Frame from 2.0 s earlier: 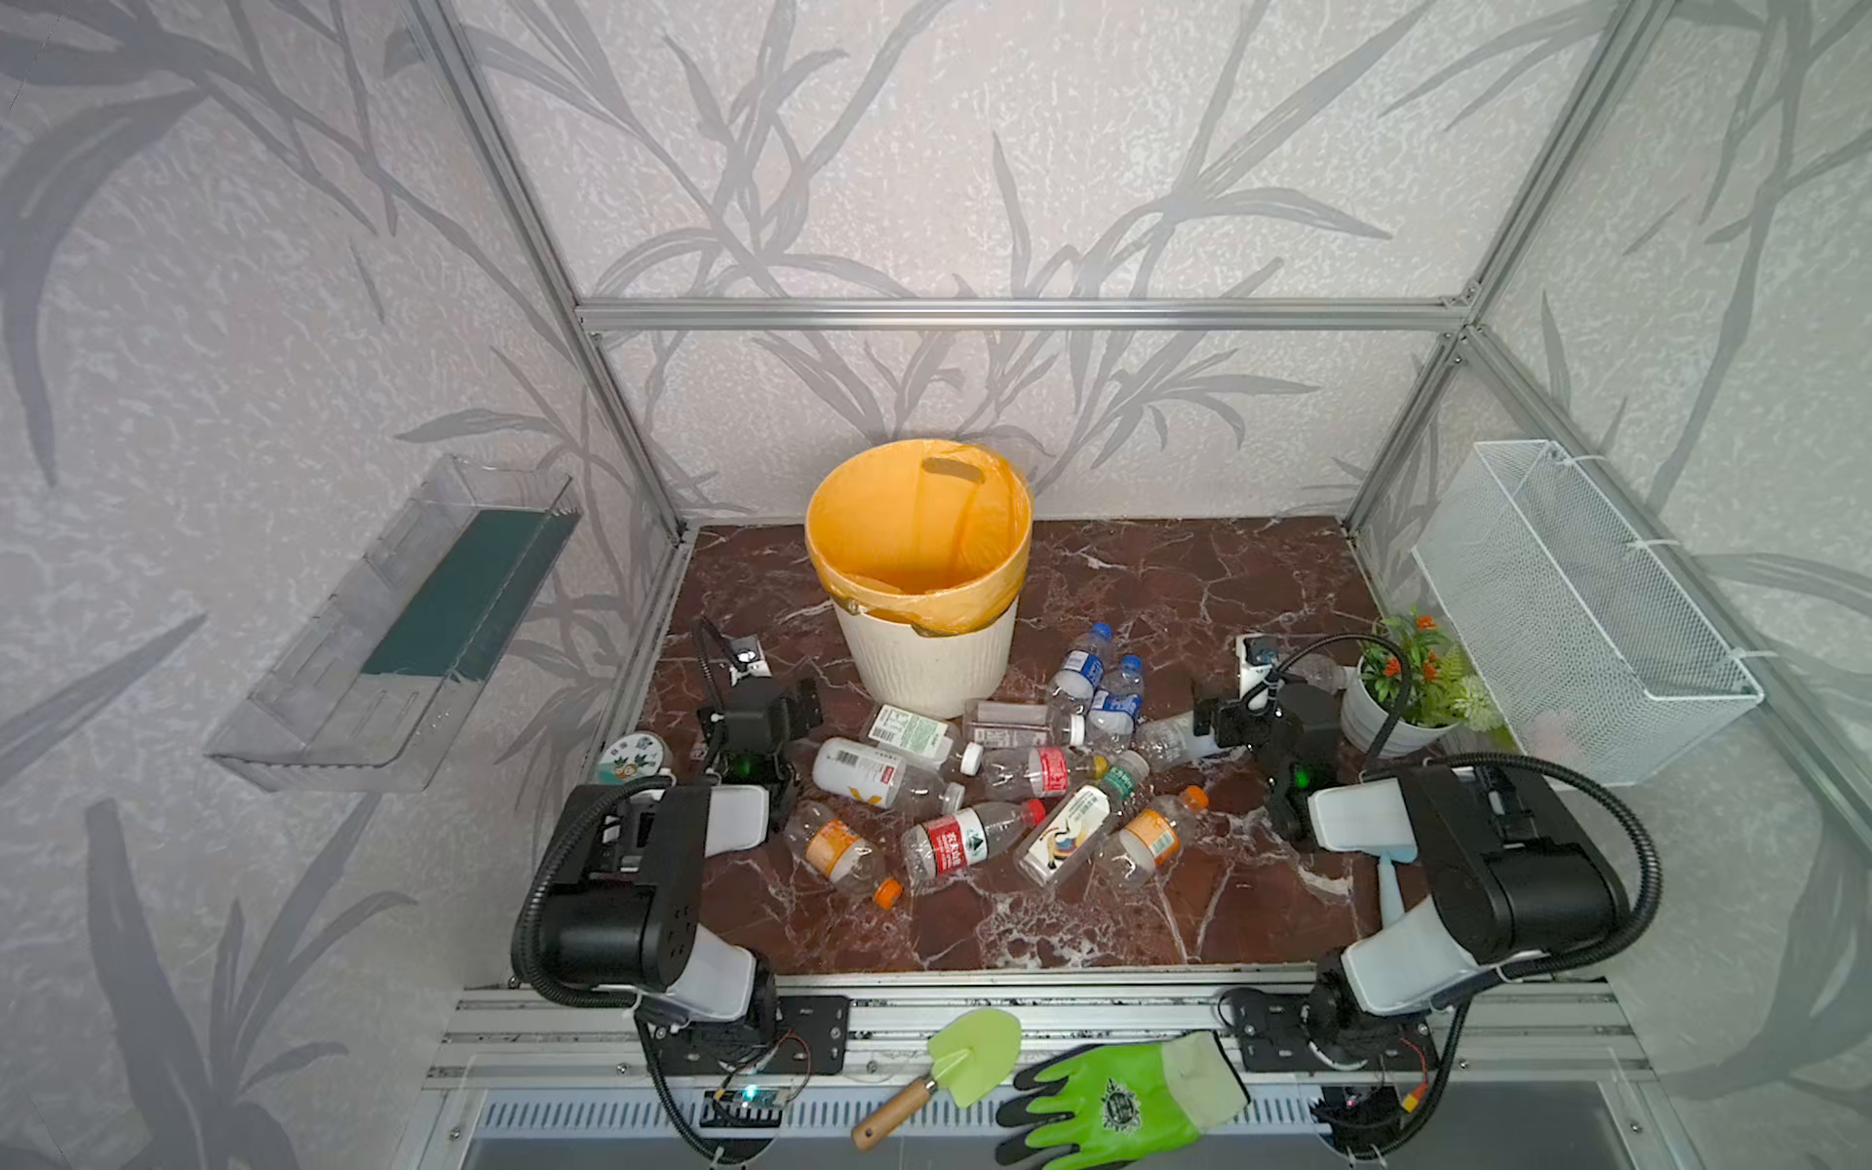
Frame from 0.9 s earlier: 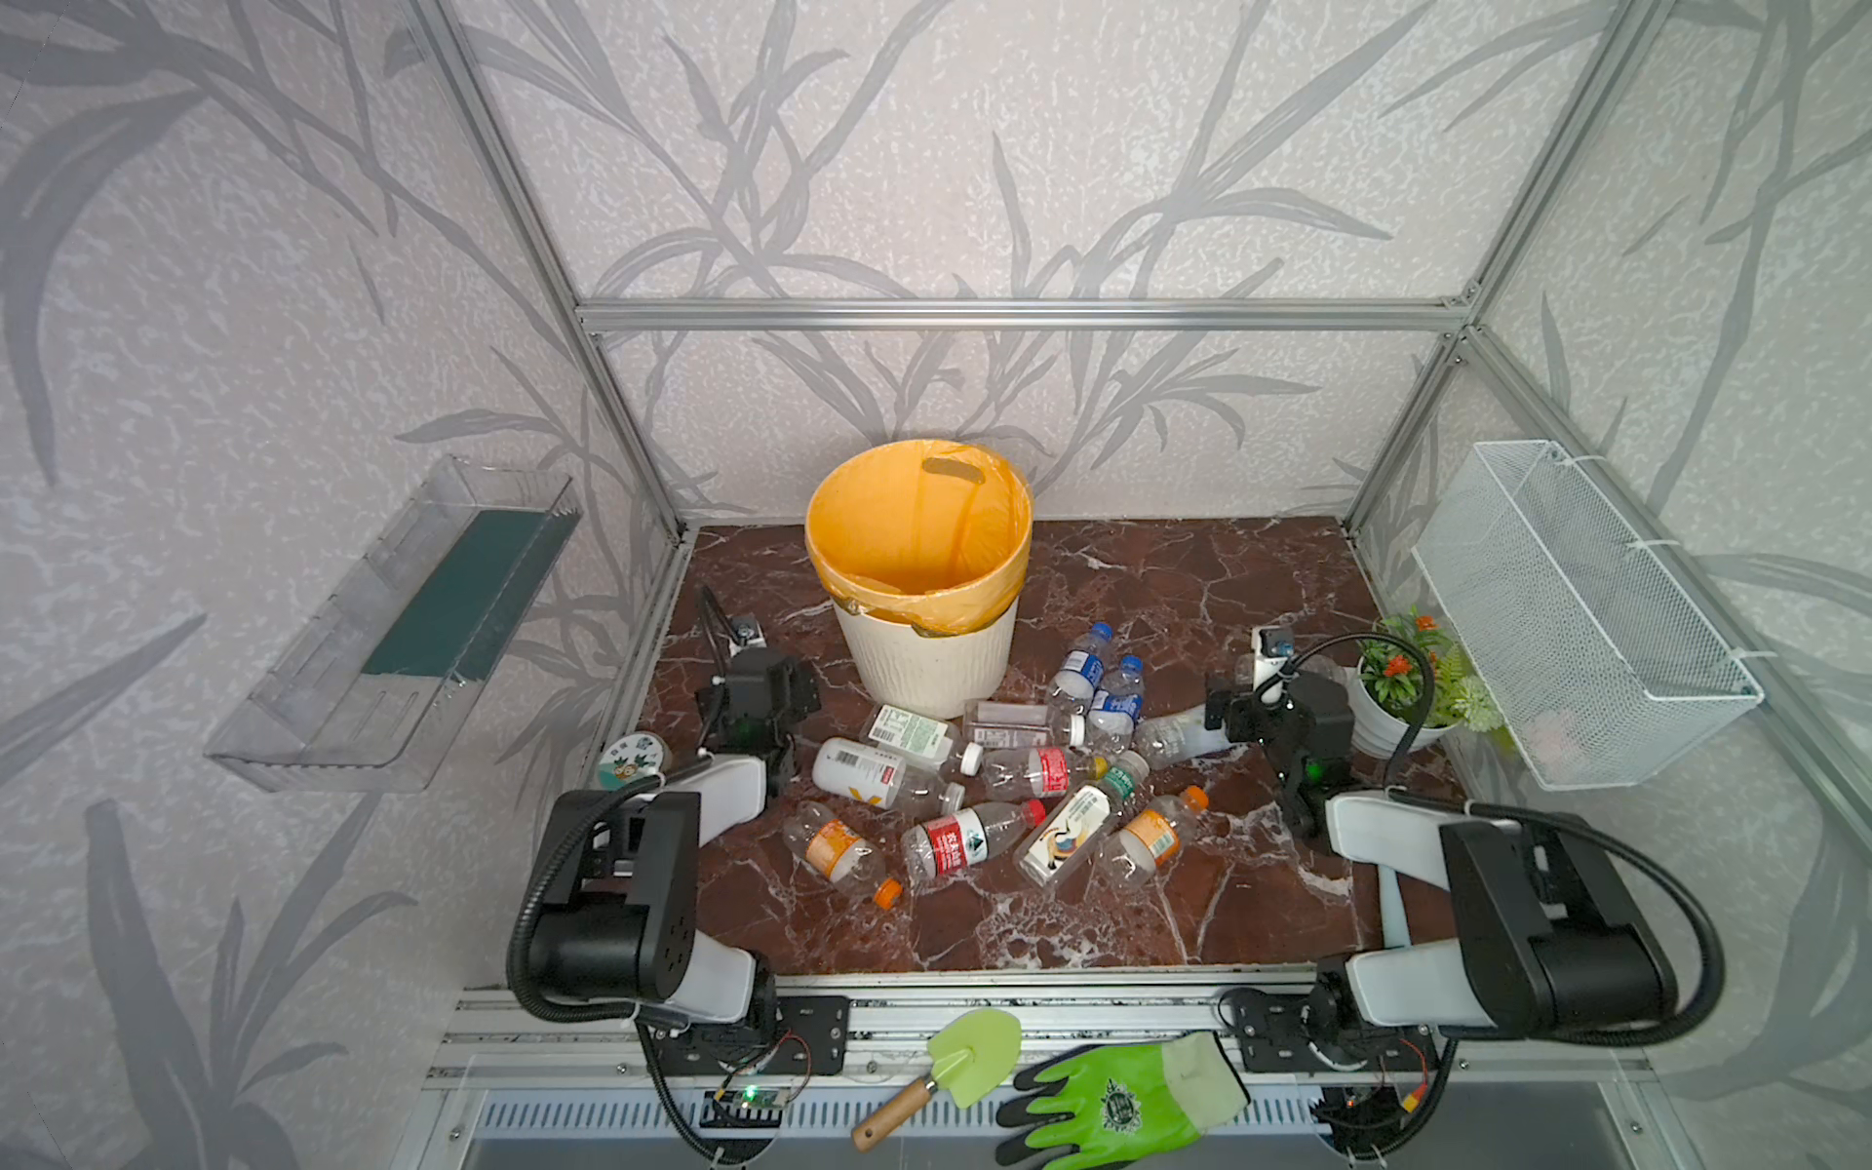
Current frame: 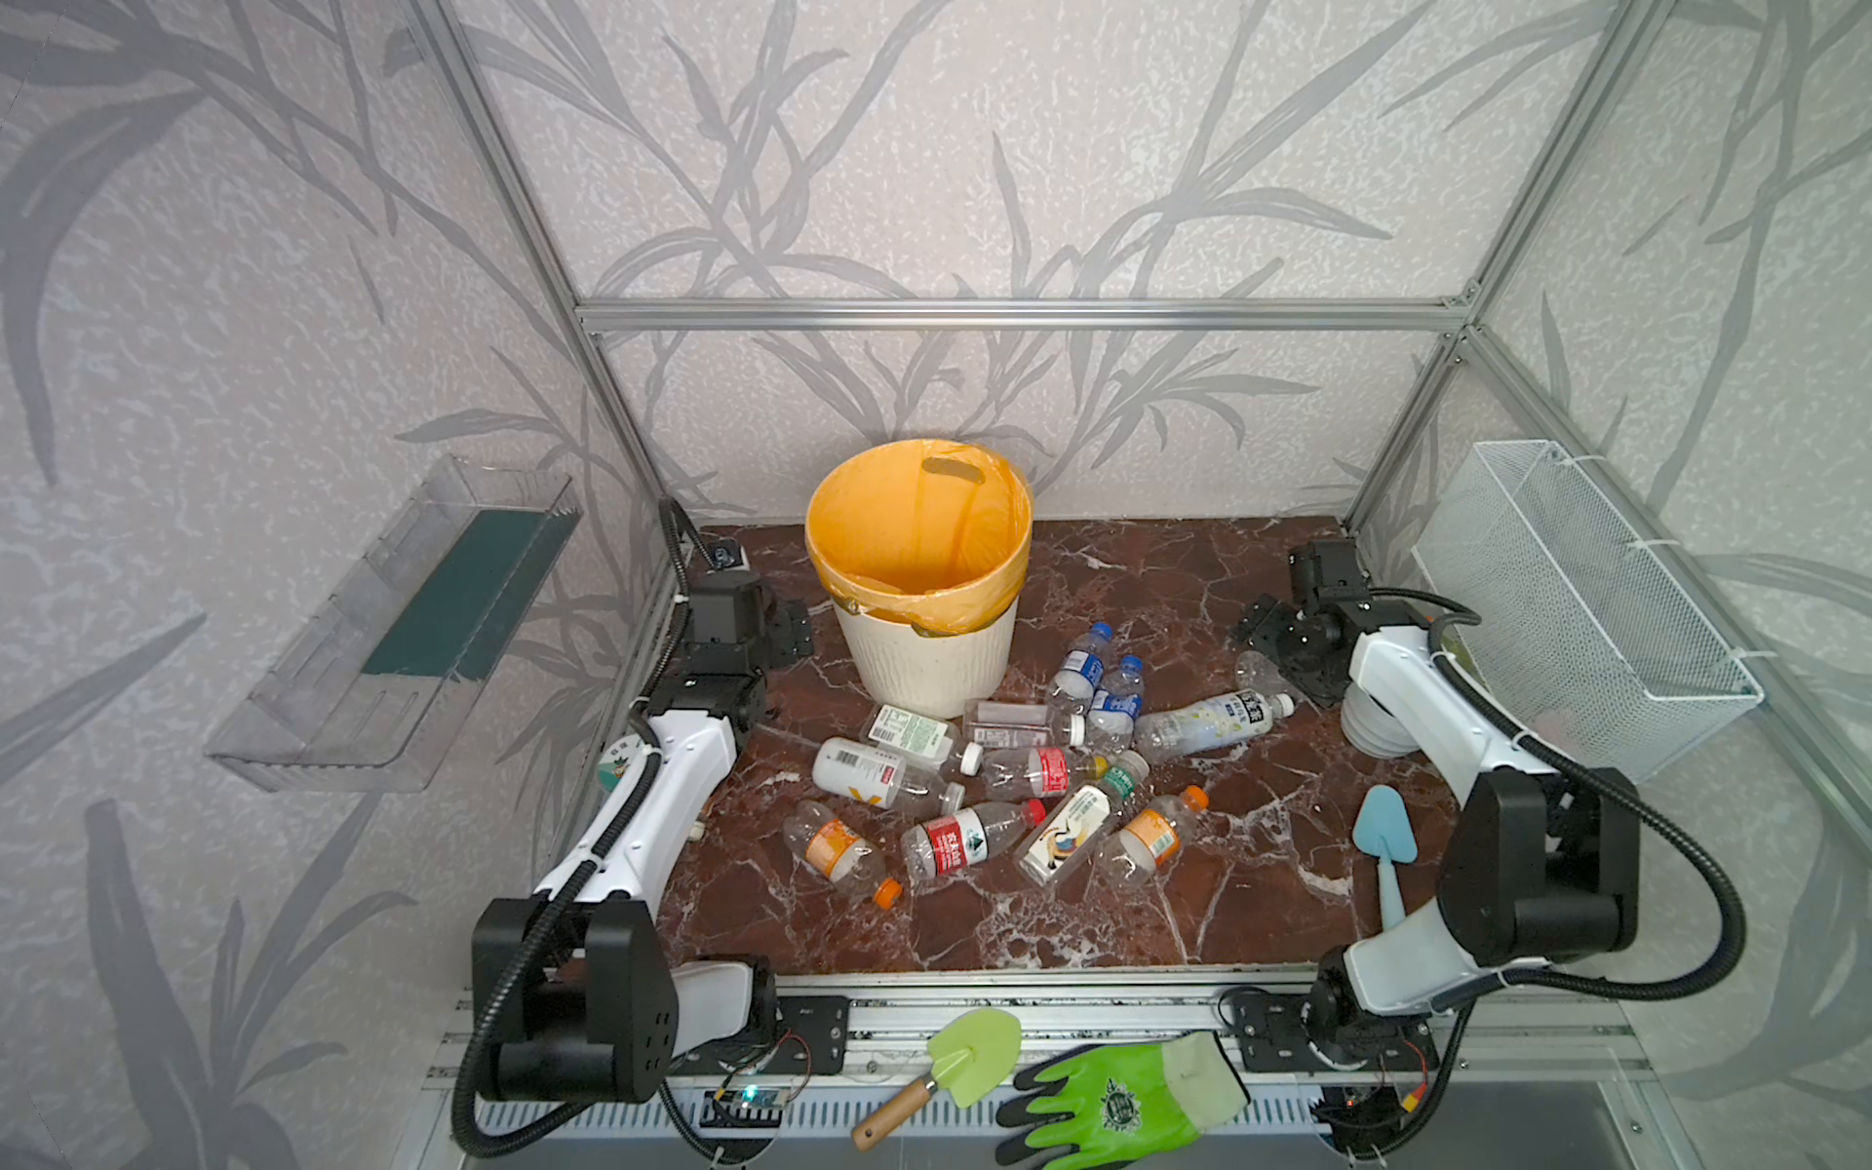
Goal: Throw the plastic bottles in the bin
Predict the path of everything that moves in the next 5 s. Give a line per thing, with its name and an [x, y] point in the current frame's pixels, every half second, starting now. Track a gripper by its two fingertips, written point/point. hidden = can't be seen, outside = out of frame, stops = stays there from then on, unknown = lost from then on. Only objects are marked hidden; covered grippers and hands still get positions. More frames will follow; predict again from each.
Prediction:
clear unlabelled bottle: [1278, 673] [1278, 673] [1272, 664] [1265, 646] [1260, 623] [1236, 523] [1160, 447] [1167, 380] [933, 506] hidden [942, 605]
left gripper: [682, 614]/[804, 603] [690, 614]/[816, 603] [692, 616]/[820, 605] [691, 618]/[819, 607] [684, 622]/[811, 610] [670, 629]/[793, 616] [660, 640]/[783, 622] [655, 649]/[778, 629] [670, 643]/[801, 623] [687, 600]/[819, 588] [748, 563]/[877, 561]
right gripper: [1243, 626]/[1313, 661] [1240, 635]/[1305, 693] [1238, 628]/[1298, 685] [1237, 619]/[1288, 664] [1235, 603]/[1283, 641] [1212, 520]/[1259, 557] [1126, 457]/[1184, 483] [1123, 404]/[1193, 430] [910, 509]/[959, 529] [1120, 459]/[1193, 480] [1193, 647]/[1252, 699]

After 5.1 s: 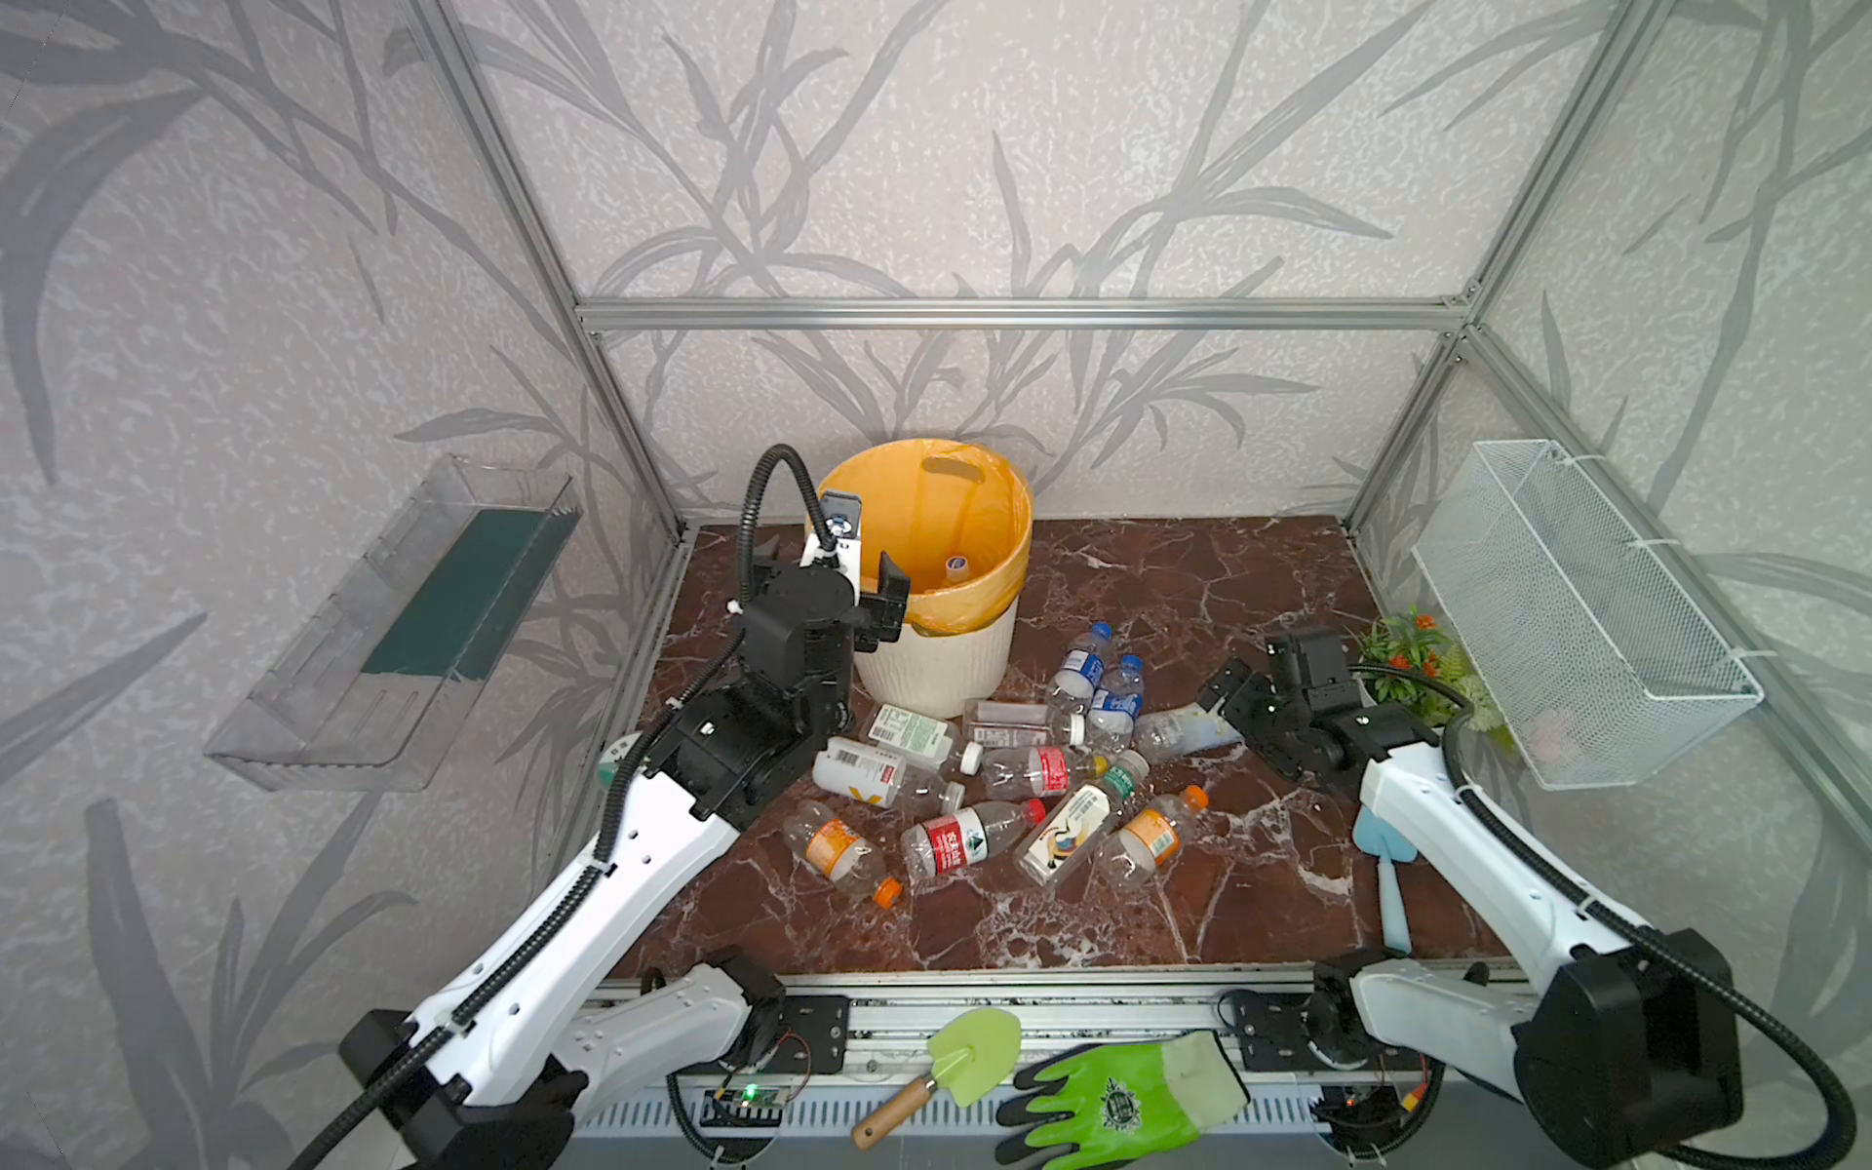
tall bottle with pale blue label: [1211, 725] [1210, 725] [1205, 720] [1214, 671] [1255, 490] [1097, 394] [933, 603] stops
left gripper: [760, 556]/[889, 556] [780, 559]/[910, 567] [772, 560]/[905, 568] [738, 575]/[875, 576] [681, 613]/[821, 603] [651, 648]/[792, 623] [648, 679]/[787, 651] [739, 689]/[868, 689] [916, 738]/[1018, 788] [1068, 784]/[1138, 837] [1071, 793]/[1132, 839]
right gripper: [1208, 684]/[1264, 743] [1189, 684]/[1237, 751] [1182, 685]/[1226, 742] [1190, 654]/[1236, 692] [1215, 489]/[1271, 522] [1055, 381]/[1125, 409] [981, 483]/[1037, 494] [1173, 571]/[1228, 594] [1222, 697]/[1271, 733] [1220, 731]/[1264, 769] [1220, 731]/[1264, 769]

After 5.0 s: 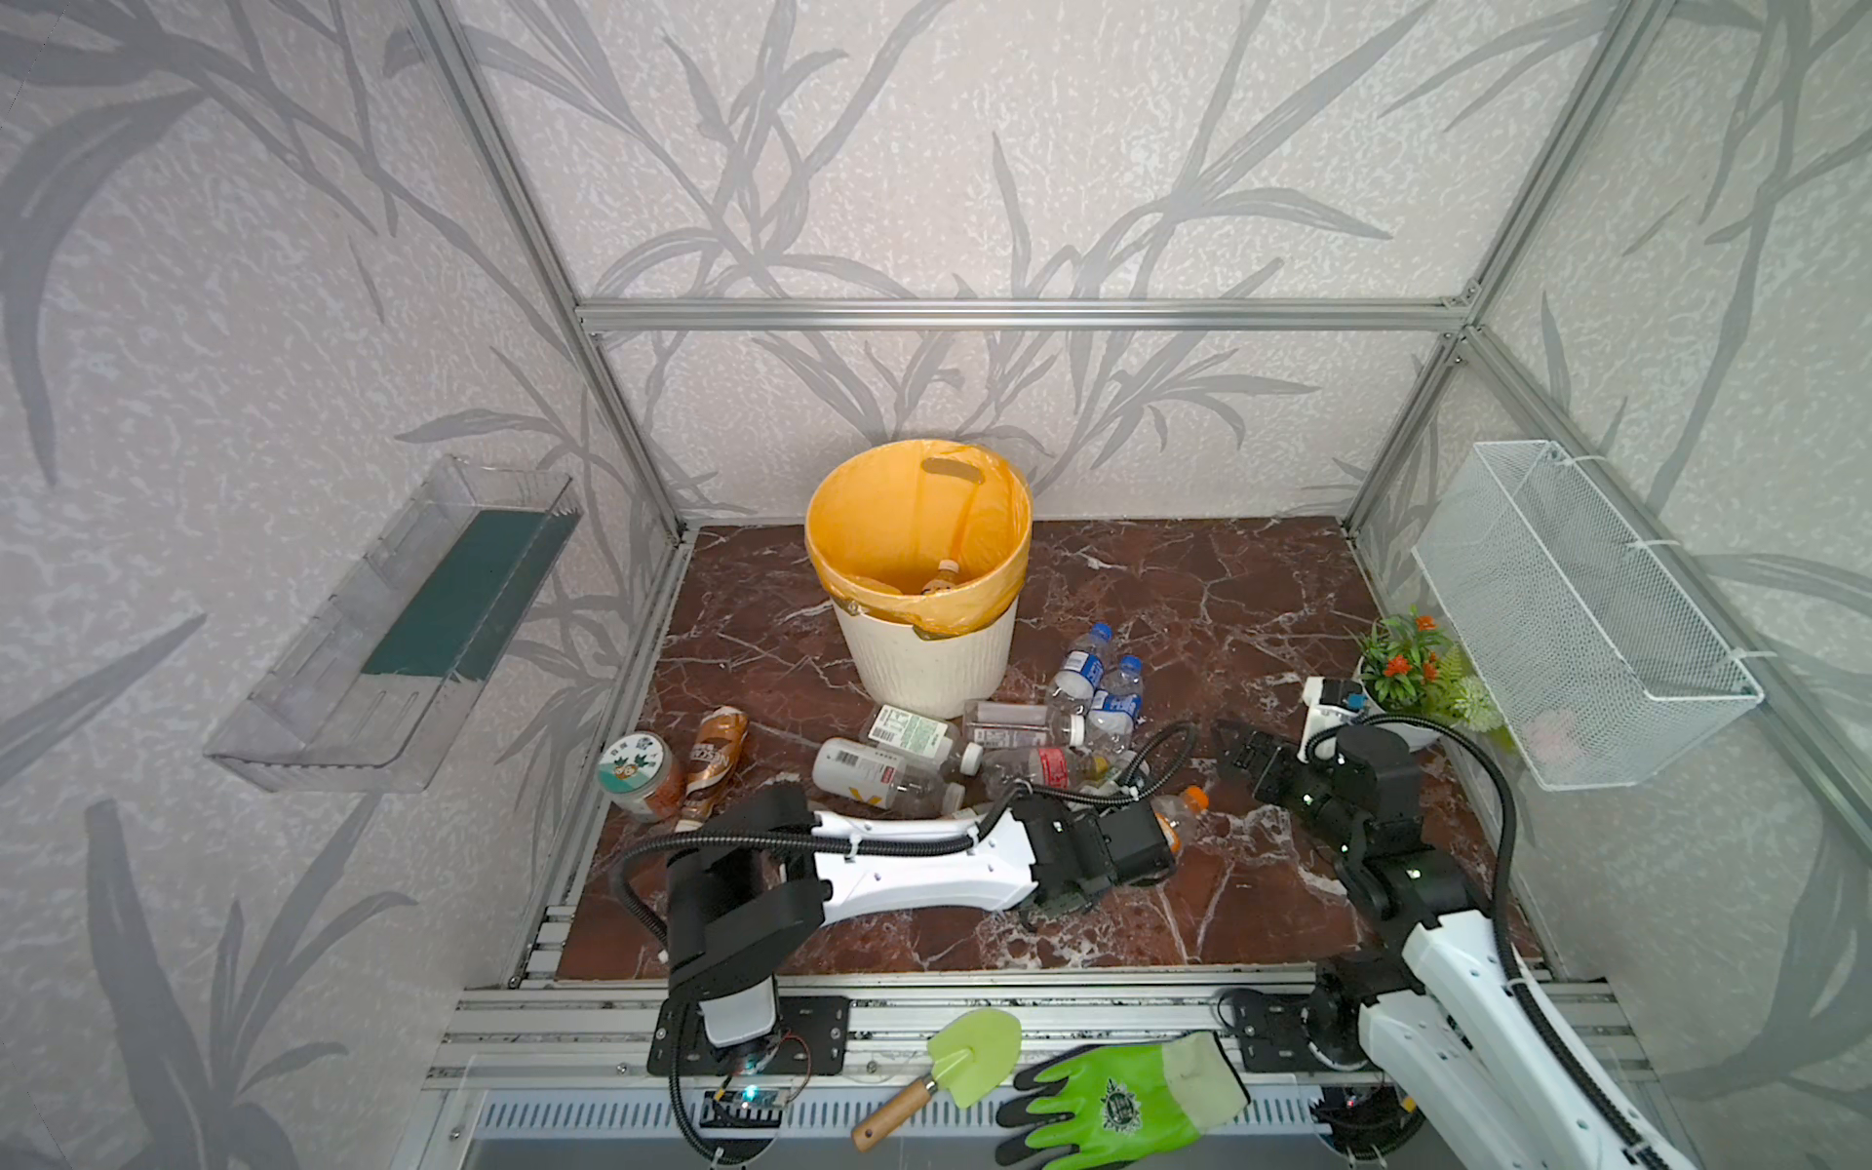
tea bottle with green neck band: [1076, 822] hidden hidden hidden [1056, 611] [902, 486] [925, 532] [903, 564] stops
orange-capped bottle with orange label: [1152, 834] [1156, 837] [1158, 839] [1154, 836] [1150, 831] [1138, 819] [1123, 804] [1112, 793] stops
left gripper: [1071, 793]/[1132, 839] [1066, 796]/[1119, 839] [1062, 799]/[1107, 836] [1036, 724]/[1086, 760] [1003, 632]/[1062, 667] [855, 523]/[934, 536] [858, 522]/[953, 524] [756, 552]/[863, 536] [694, 658]/[821, 640] [648, 698]/[777, 658] [646, 708]/[769, 667]
right gripper: [1220, 731]/[1264, 769] [1218, 730]/[1262, 768] [1217, 725]/[1261, 763] [1214, 691]/[1262, 727] [1211, 652]/[1264, 684] [1215, 637]/[1271, 669] [1216, 628]/[1272, 658] [1188, 606]/[1241, 635] [1106, 643]/[1150, 661] [1041, 690]/[1073, 718] [1023, 709]/[1042, 748]

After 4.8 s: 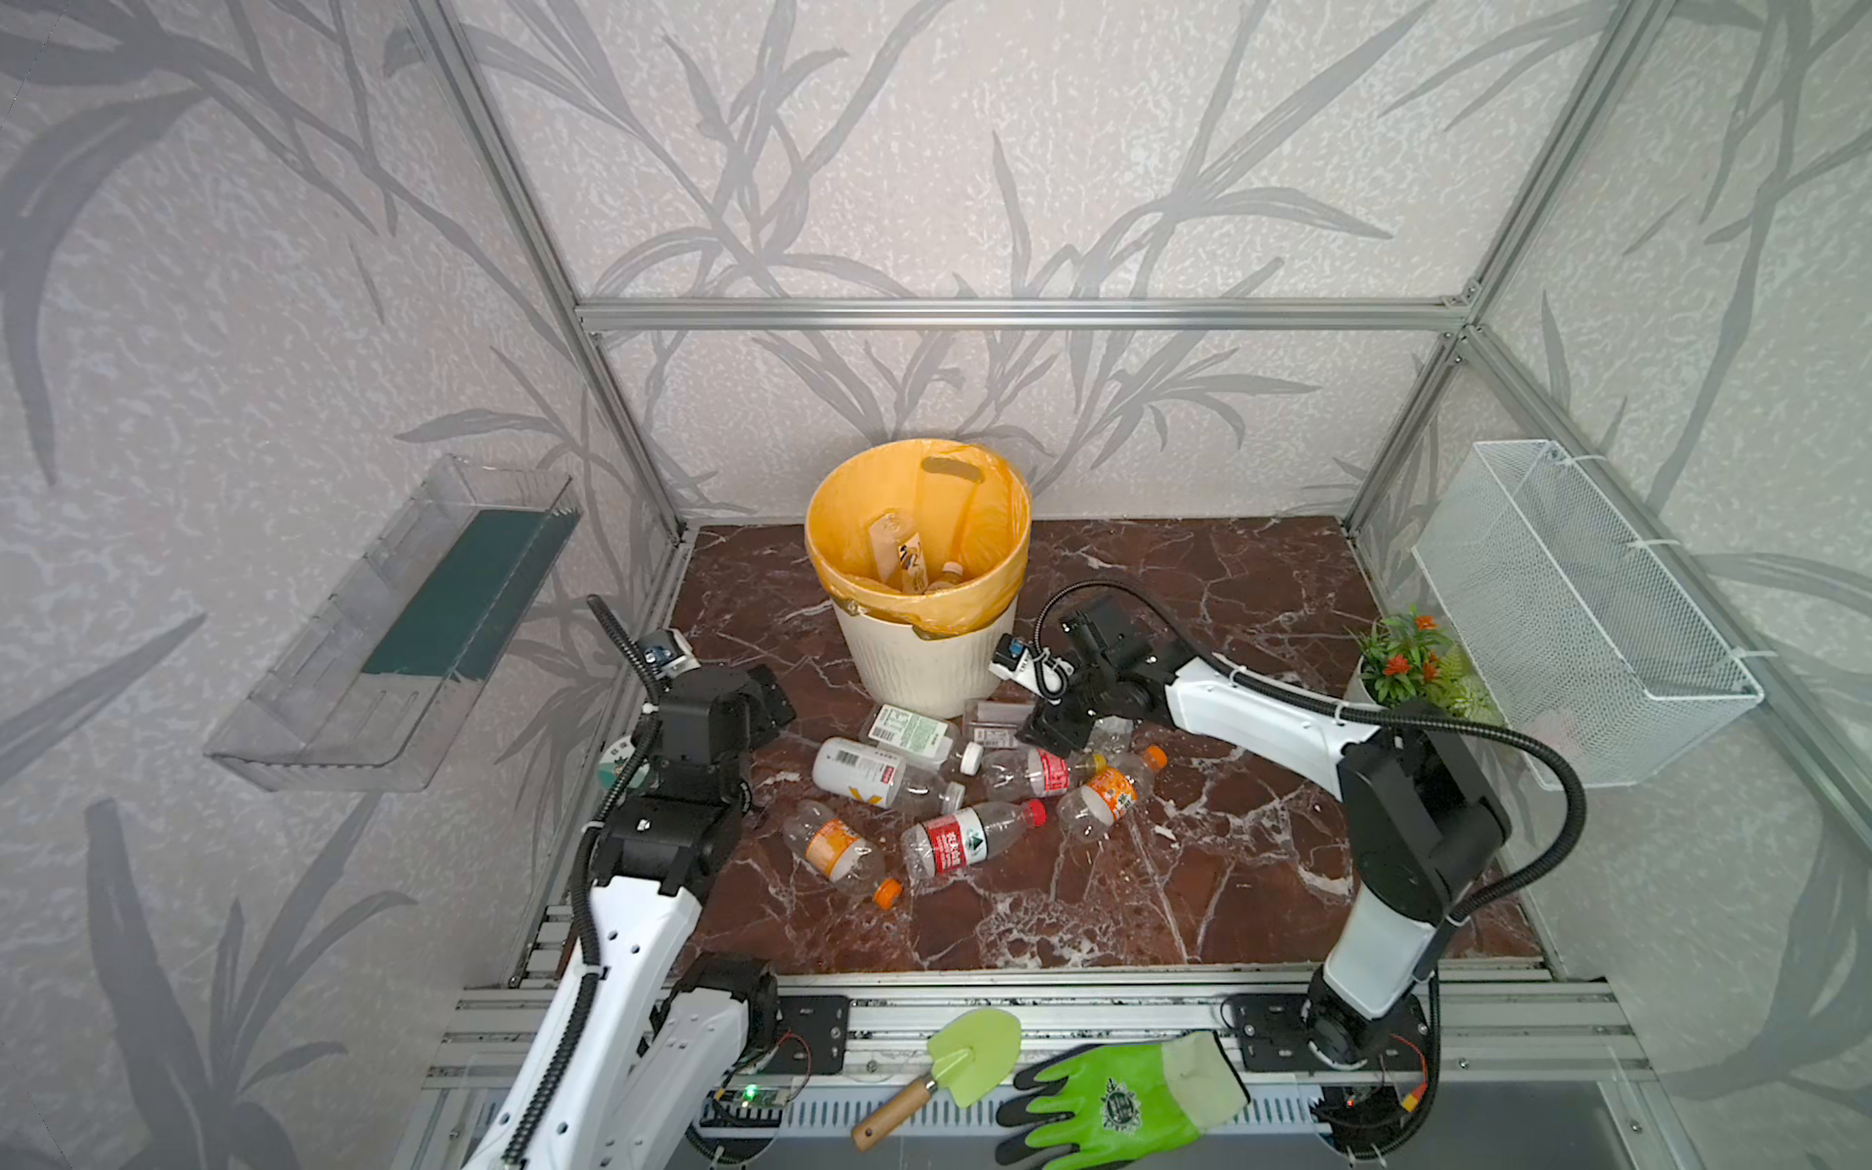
square bottle with pink label: [1021, 722] [1021, 722] [1021, 725] [1021, 725] [1038, 687] [1112, 597] [1132, 401] hidden hidden hidden hidden
left gripper: [646, 708]/[769, 667] [646, 708]/[769, 667] [646, 708]/[769, 670] [646, 711]/[769, 673] [644, 717]/[766, 679] [644, 719]/[766, 681] [644, 722]/[766, 684] [644, 727]/[766, 691] [648, 731]/[768, 695] [699, 738]/[802, 710] [790, 766]/[857, 737]
right gripper: [1024, 714]/[1047, 746] [1021, 702]/[1035, 752] [1030, 705]/[1027, 752] [1033, 705]/[1024, 749] [1052, 676]/[1049, 714] [1107, 607]/[1146, 626] [1117, 421]/[1179, 412] [1046, 423]/[1114, 389] [1066, 475]/[1141, 429] [1089, 620]/[1142, 632] [1119, 648]/[1166, 676]

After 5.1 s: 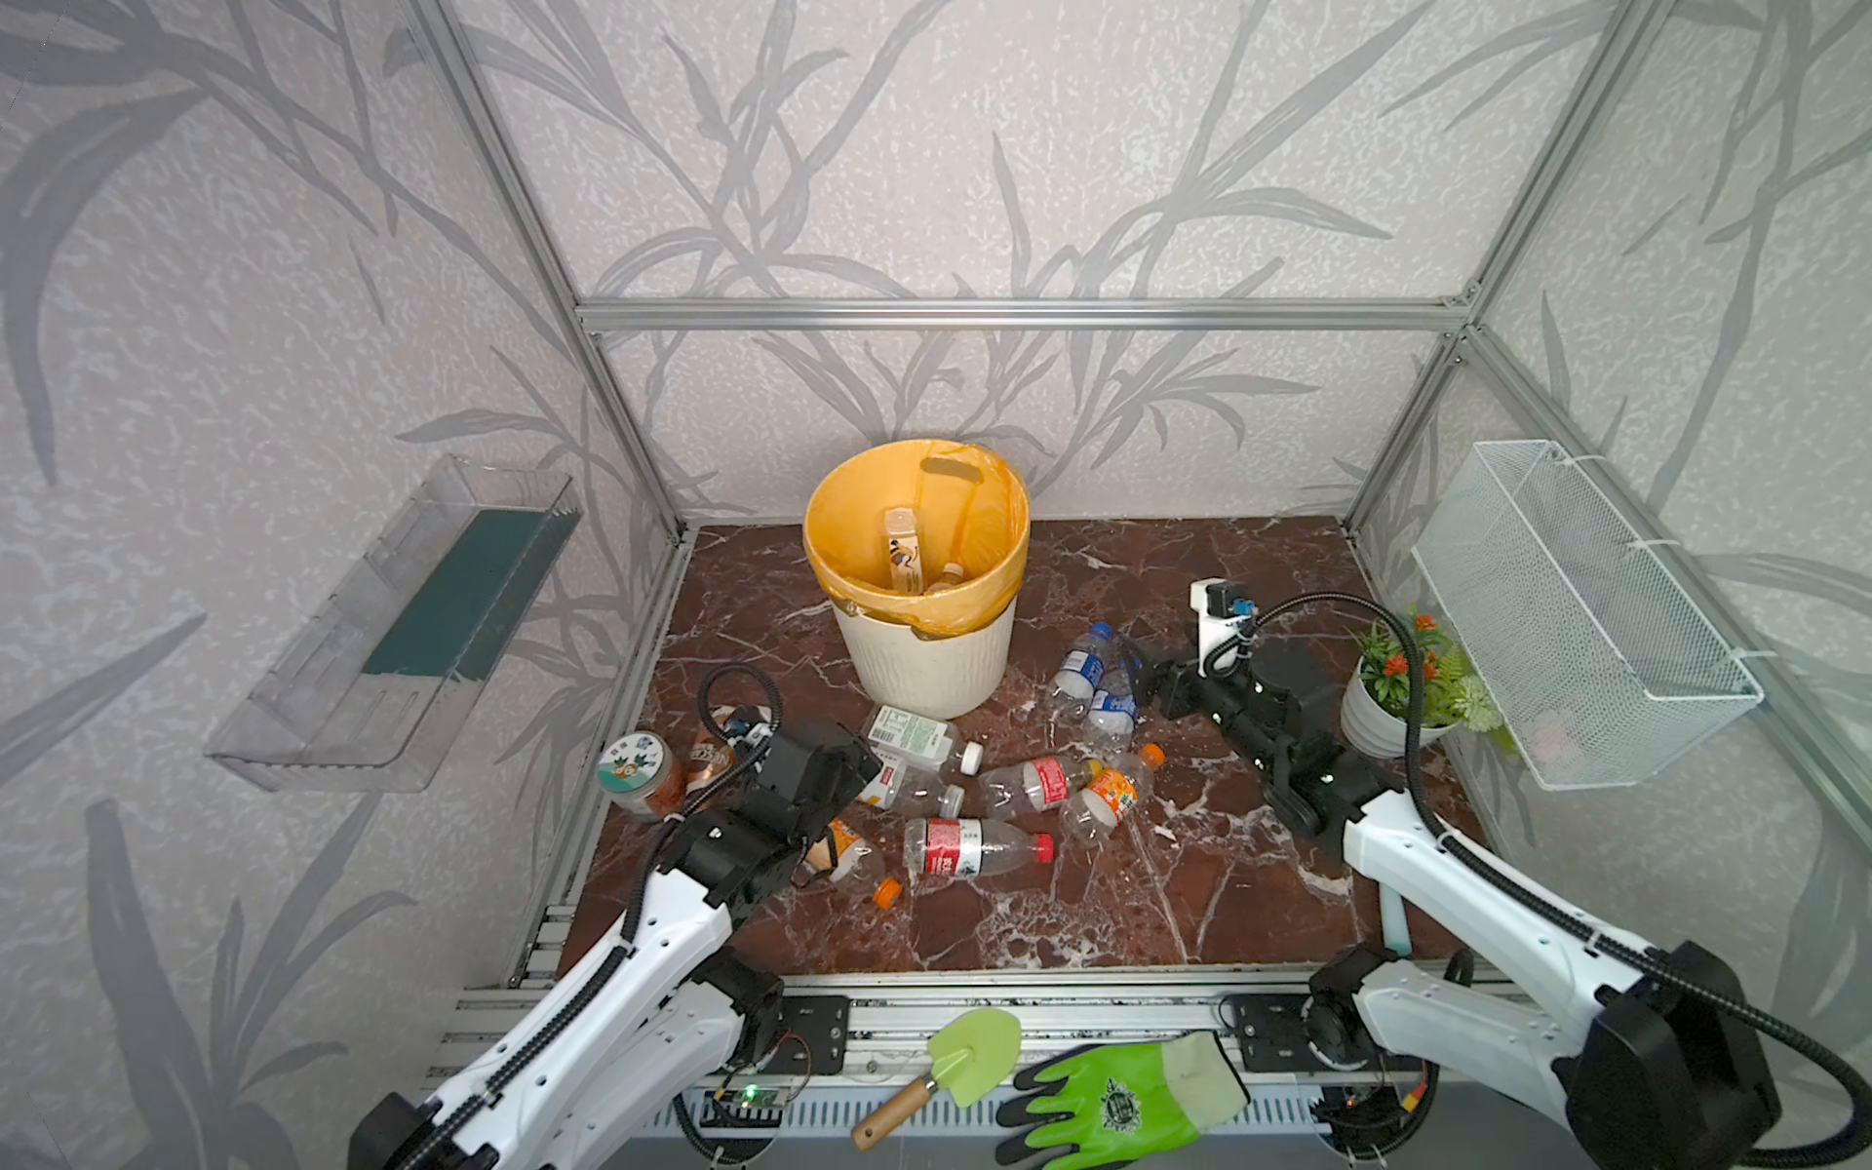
bottle with white label: [883, 778] [883, 778] [883, 778] [883, 796] [881, 803] [869, 784] [763, 684] [772, 477] [894, 565] [921, 592] [921, 594]
left gripper: [810, 772]/[869, 743] [827, 784]/[876, 744] [844, 797]/[883, 745] [855, 811]/[889, 760] [854, 809]/[886, 768] [837, 790]/[872, 746] [740, 699]/[787, 661] [749, 500]/[804, 456] [783, 449]/[875, 417] [710, 549]/[823, 503] [719, 684]/[827, 658]
right gripper: [1126, 646]/[1173, 676] [1136, 645]/[1181, 676] [1146, 644]/[1190, 676] [1150, 643]/[1194, 676] [1152, 641]/[1196, 676] [1152, 641]/[1196, 676] [1152, 641]/[1196, 676] [1155, 635]/[1202, 670] [1170, 627]/[1217, 667] [1161, 633]/[1207, 672] [1104, 673]/[1147, 706]

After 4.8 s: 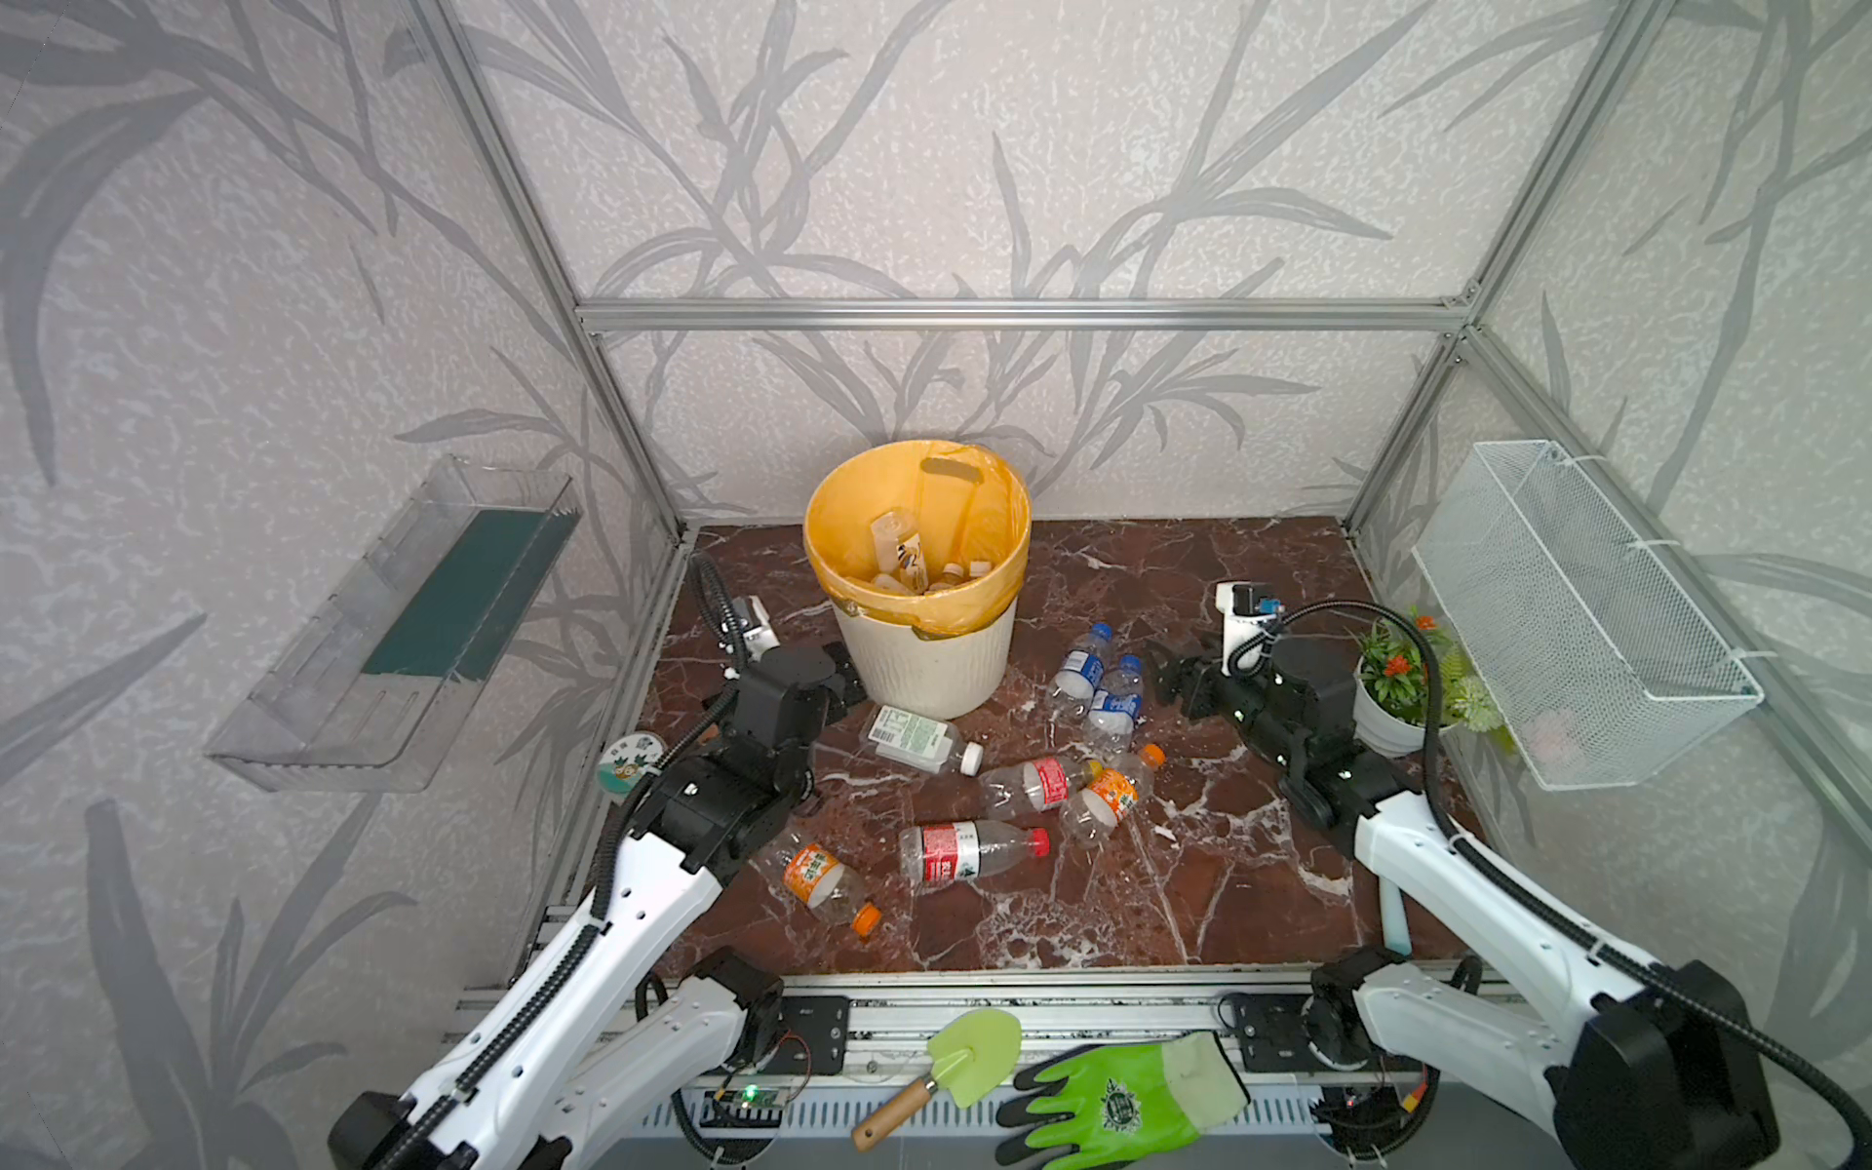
square bottle with pale green label: [921, 740] [921, 740] [921, 740] [913, 744] [904, 750] [899, 753] [892, 755] [874, 757] [866, 758] [861, 713] [921, 601]
left gripper: [734, 670]/[842, 643] [696, 706]/[804, 680] [671, 730]/[780, 703] [670, 731]/[778, 706] [670, 733]/[778, 709] [670, 736]/[778, 713] [670, 739]/[778, 715] [668, 742]/[776, 719] [662, 745]/[770, 722] [649, 753]/[758, 729] [644, 755]/[752, 731]
right gripper: [1152, 643]/[1196, 679] [1032, 717]/[1072, 746] [951, 762]/[980, 799] [933, 762]/[940, 815] [926, 759]/[914, 812] [926, 758]/[908, 799] [921, 759]/[902, 794] [914, 765]/[896, 793] [910, 766]/[895, 790] [924, 734]/[907, 759] [990, 646]/[966, 677]

